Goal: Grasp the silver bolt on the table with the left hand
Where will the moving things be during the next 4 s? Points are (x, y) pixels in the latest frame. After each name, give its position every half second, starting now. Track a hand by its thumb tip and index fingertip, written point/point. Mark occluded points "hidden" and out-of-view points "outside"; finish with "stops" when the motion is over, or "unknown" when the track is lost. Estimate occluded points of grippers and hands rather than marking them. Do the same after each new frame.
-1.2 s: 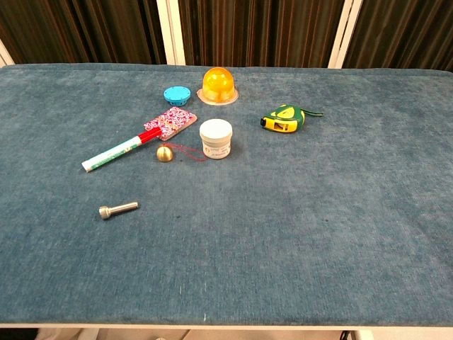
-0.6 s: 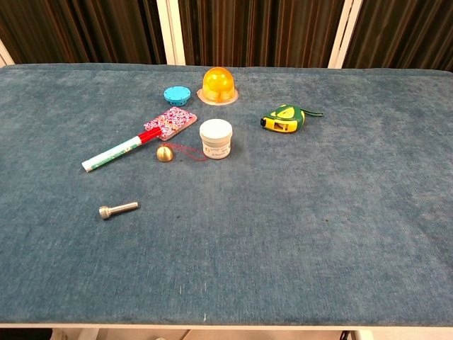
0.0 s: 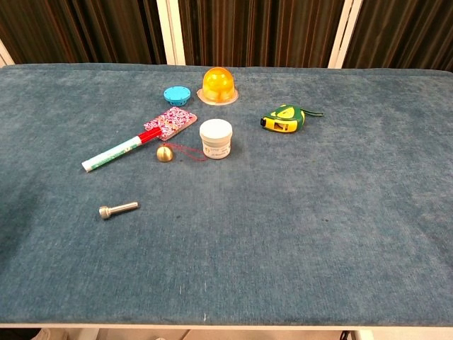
silver bolt: (118, 210) (118, 210) (118, 210) (118, 210) (118, 209) (118, 208) (117, 207) (110, 200) (92, 171)
left robot hand: outside (27, 207)/(57, 157) (84, 212)/(104, 173) (104, 215)/(115, 186) (108, 219)/(116, 195) (111, 219)/(117, 200) (111, 217)/(116, 202) (105, 204)/(111, 195) (86, 175)/(93, 166)

